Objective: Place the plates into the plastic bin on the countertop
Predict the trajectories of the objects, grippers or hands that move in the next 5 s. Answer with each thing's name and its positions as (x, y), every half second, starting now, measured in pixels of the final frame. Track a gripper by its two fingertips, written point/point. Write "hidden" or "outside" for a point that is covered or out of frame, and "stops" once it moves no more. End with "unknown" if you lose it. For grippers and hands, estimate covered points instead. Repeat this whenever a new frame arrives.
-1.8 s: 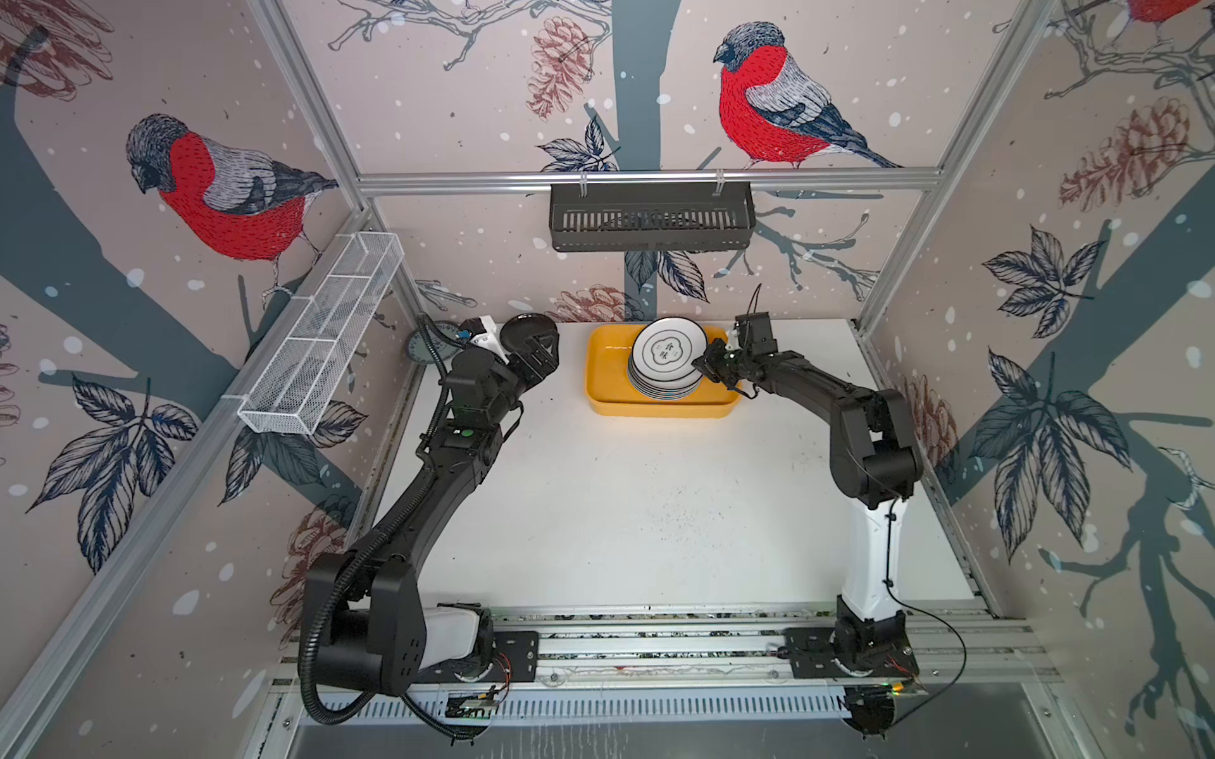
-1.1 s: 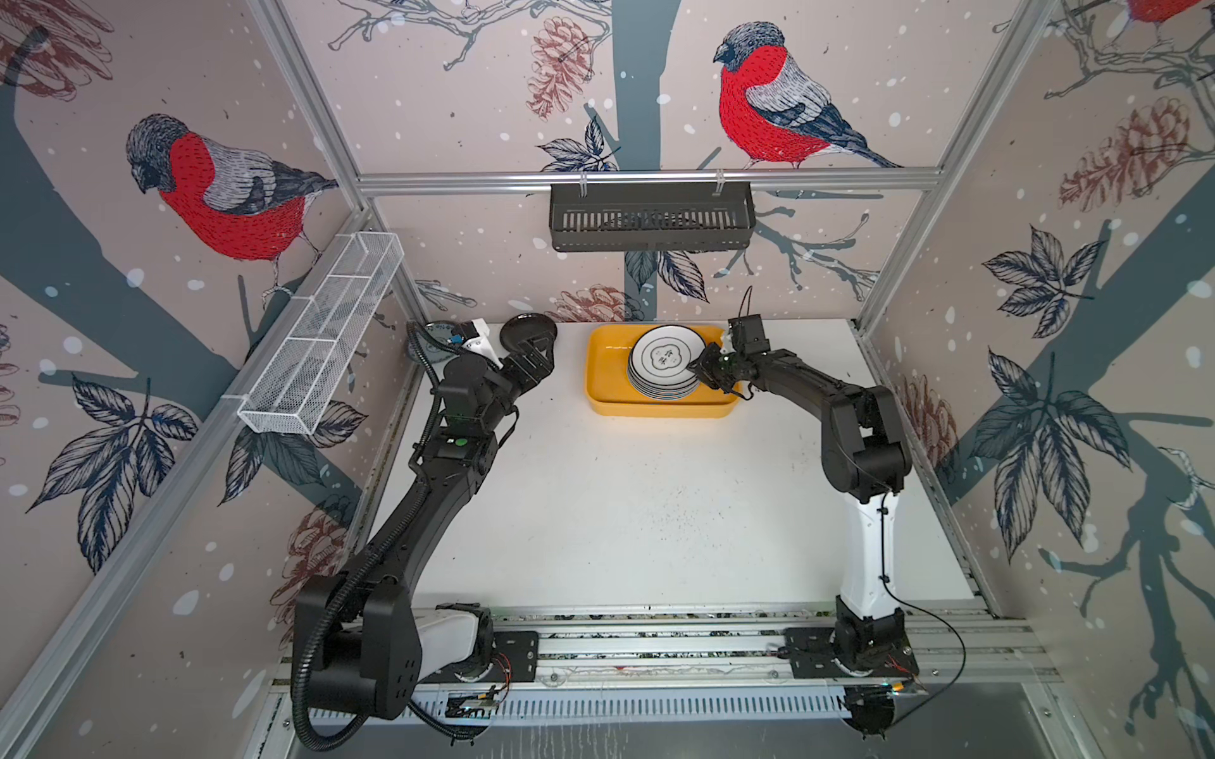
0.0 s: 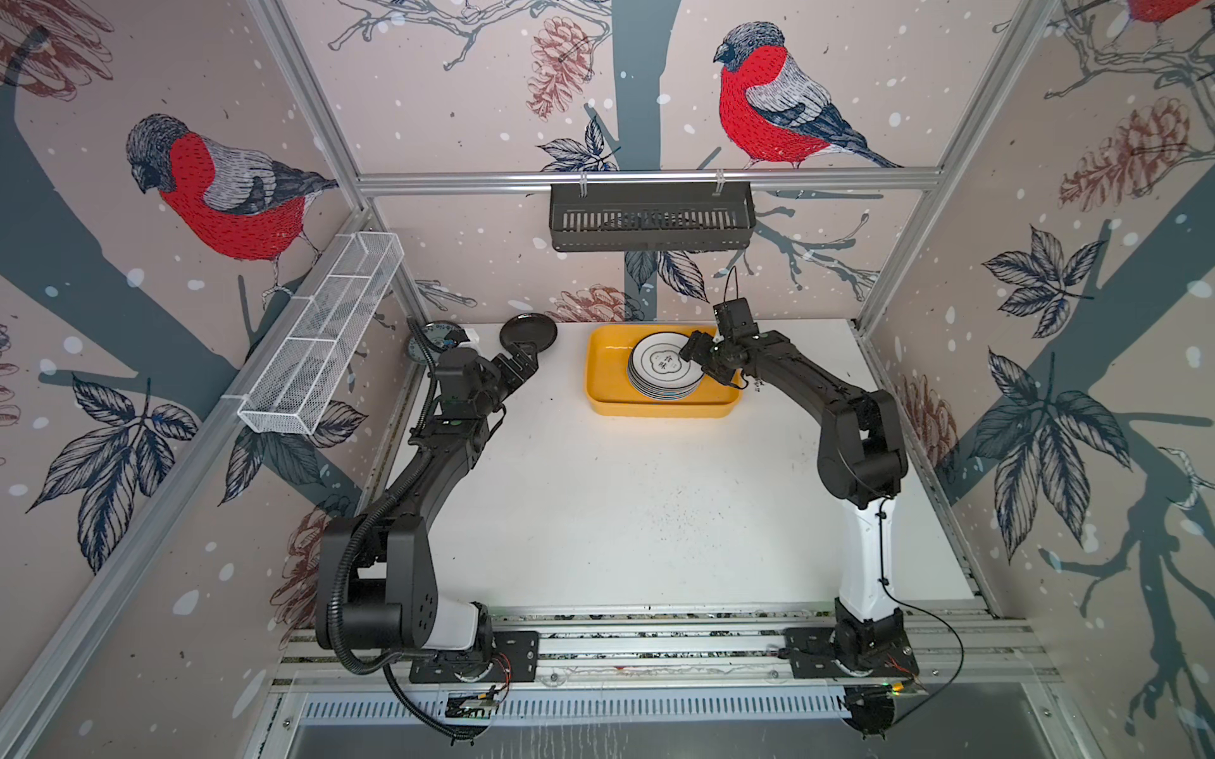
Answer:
black plate: (528, 334) (528, 334) (528, 334) (528, 334) (528, 334) (531, 337) (535, 342) (581, 349) (589, 352) (596, 355) (610, 355)
robot's left gripper: (509, 368)/(535, 344) (500, 374)/(521, 349) (506, 375)/(520, 349) (518, 361)/(526, 337) (522, 354)/(524, 341) (521, 356)/(522, 354) (525, 365)/(525, 363) (560, 368)/(560, 366) (572, 371)/(573, 370) (573, 373)/(574, 371) (563, 382)/(576, 361)
robot's right gripper: (679, 353)/(705, 370) (671, 340)/(706, 359) (684, 321)/(721, 341) (683, 318)/(719, 338) (689, 319)/(725, 340) (694, 322)/(730, 344) (686, 325)/(722, 346) (634, 329)/(664, 341) (614, 339)/(639, 347) (620, 350)/(629, 353) (629, 356)/(631, 356)

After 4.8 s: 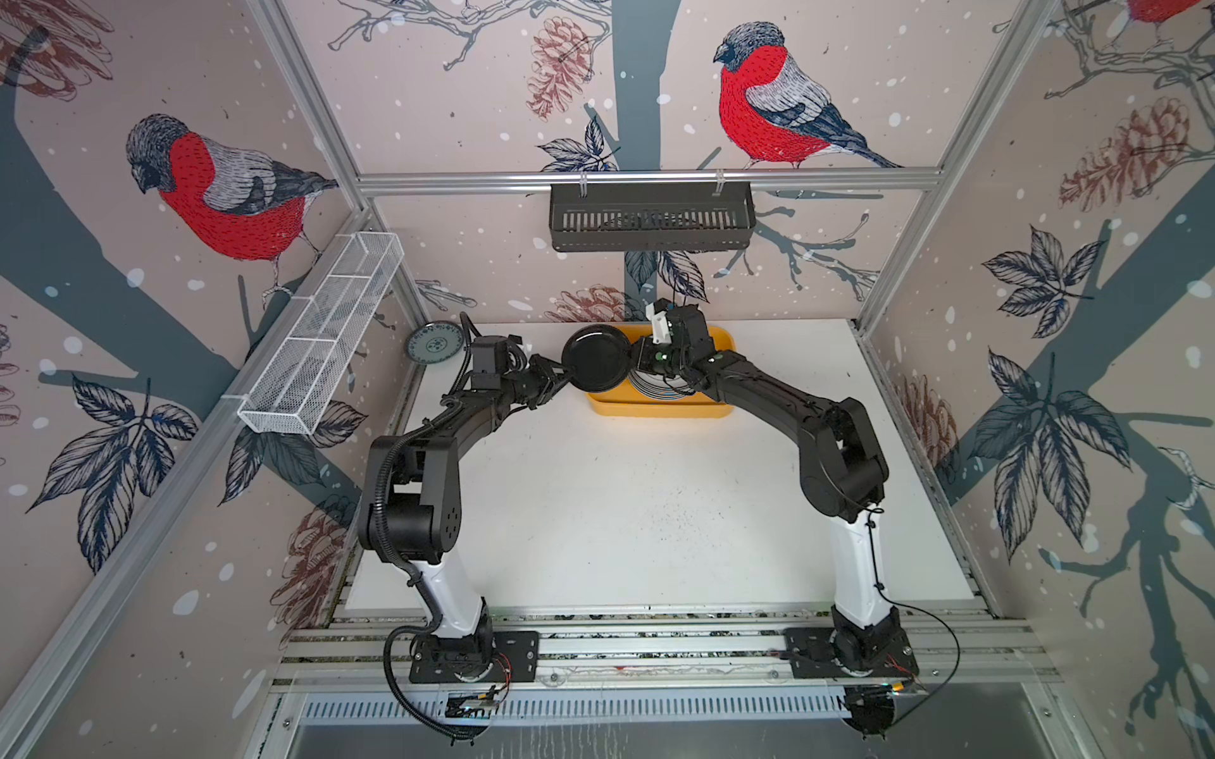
black plate: (598, 357) (628, 353) (659, 349) stops
robot's left gripper: (570, 376)/(574, 369) (544, 387)/(563, 360) (532, 386)/(554, 359) (531, 388)/(552, 359) (519, 387)/(539, 358) (508, 394)/(529, 364) (466, 405)/(487, 372) (453, 400)/(465, 365) (446, 378)/(447, 348) (447, 365)/(442, 347) (444, 361)/(440, 348)
robot's right gripper: (622, 352)/(625, 353) (653, 358)/(655, 359) (683, 352)/(685, 354) (687, 354)/(689, 356) (681, 358)/(690, 366) (677, 350)/(698, 365) (666, 331)/(701, 346) (660, 302)/(695, 315) (663, 300)/(698, 316) (675, 308)/(708, 329) (678, 309)/(711, 330)

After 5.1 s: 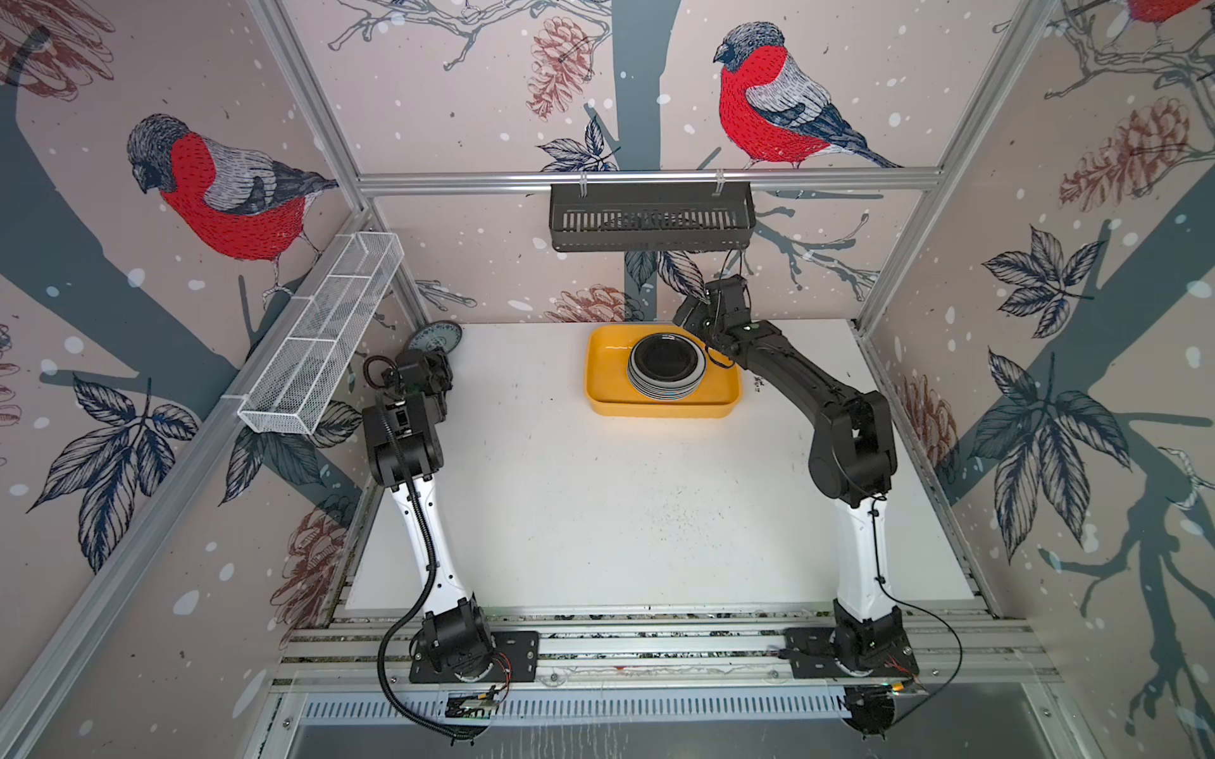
teal patterned plate: (435, 342) (456, 351) (478, 361) (530, 353) (579, 348) (596, 347) (600, 346) (619, 344) (658, 342) (666, 350) (662, 355)
robot's left gripper: (443, 359)/(440, 350) (447, 361)/(447, 359) (475, 384)/(475, 382) (522, 377)/(522, 375) (566, 367)/(567, 366) (577, 364)/(579, 362) (580, 366)/(581, 365) (567, 366)/(576, 350) (553, 363)/(564, 346) stops
robot's right gripper: (679, 309)/(713, 330) (681, 313)/(715, 335) (682, 324)/(717, 345) (640, 330)/(674, 342) (603, 342)/(632, 344) (612, 350)/(627, 352) (625, 352)/(628, 353) (644, 348)/(645, 349) (689, 347)/(691, 349) (689, 359)/(692, 360) (684, 358)/(693, 365)

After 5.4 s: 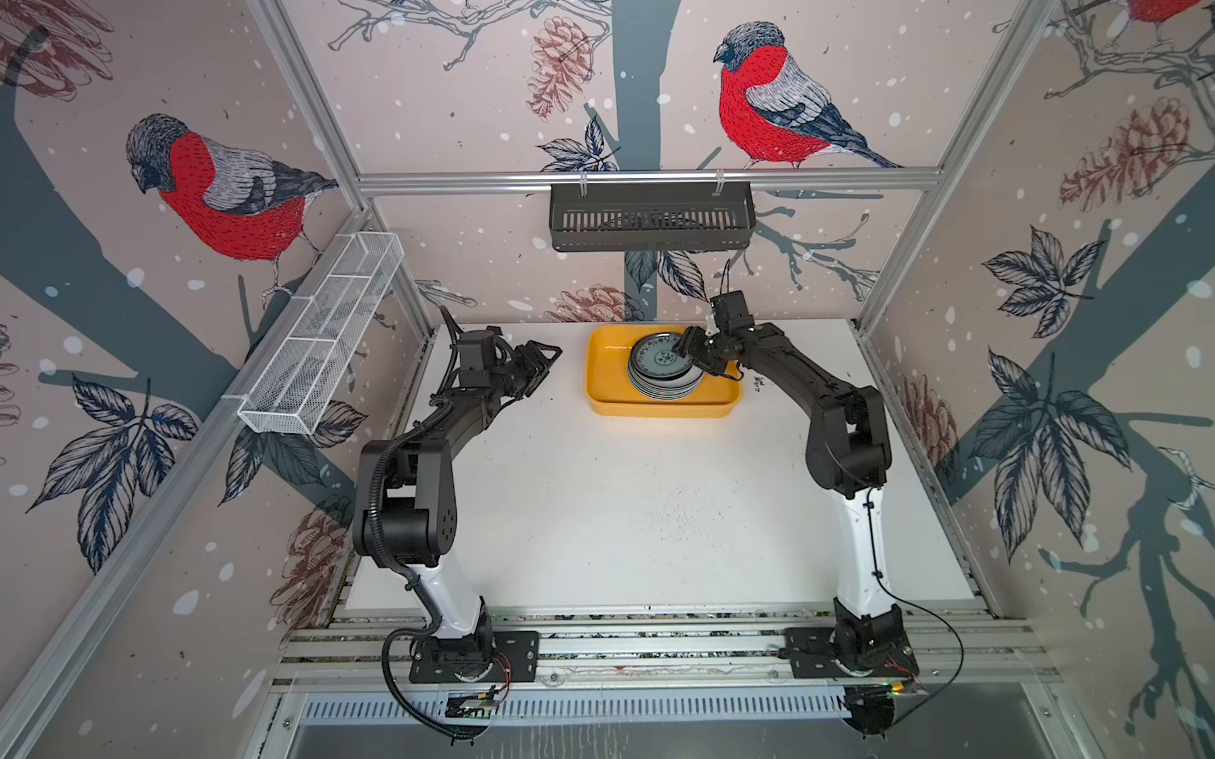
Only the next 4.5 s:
robot's left gripper: (548, 368)/(560, 350) (522, 370)/(536, 351) (473, 370)/(503, 348) (418, 433)/(464, 413) (436, 454)/(481, 438) (454, 433)/(501, 423) (461, 430)/(507, 423) (463, 429)/(509, 423) (472, 423)/(518, 422) (473, 423)/(518, 422)
robot's right gripper: (672, 349)/(692, 362) (663, 350)/(698, 365) (696, 341)/(737, 354) (804, 365)/(849, 391) (836, 412)/(885, 438) (827, 418)/(876, 436) (819, 423)/(868, 438) stops

